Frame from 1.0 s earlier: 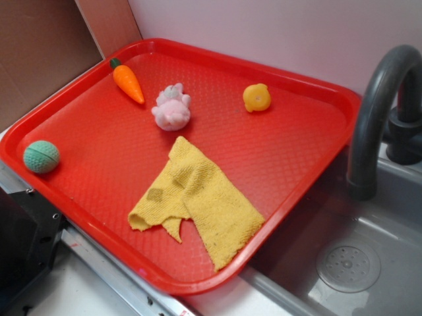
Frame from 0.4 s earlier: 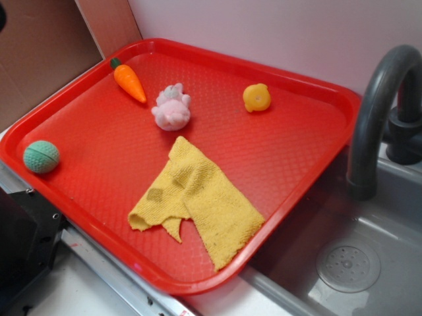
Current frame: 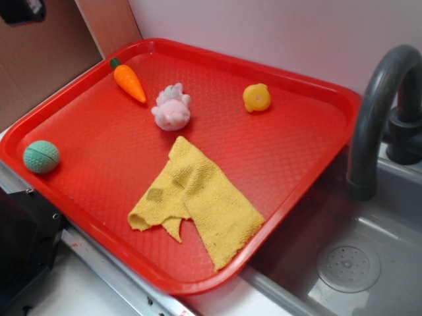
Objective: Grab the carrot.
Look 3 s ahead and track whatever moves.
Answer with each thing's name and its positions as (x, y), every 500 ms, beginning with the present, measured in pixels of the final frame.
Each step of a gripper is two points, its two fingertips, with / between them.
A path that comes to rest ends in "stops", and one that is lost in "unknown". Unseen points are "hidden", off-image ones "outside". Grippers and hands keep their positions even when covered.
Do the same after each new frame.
orange toy carrot: (129, 81) (129, 81) (129, 81) (128, 81) (127, 81) (124, 80) (115, 72)
black robot gripper: (0, 45)/(34, 18) (22, 49)/(57, 27) (56, 57)/(90, 39) (89, 74)/(122, 61) (104, 86)/(134, 74) (108, 86)/(133, 76) (99, 78)/(125, 68)

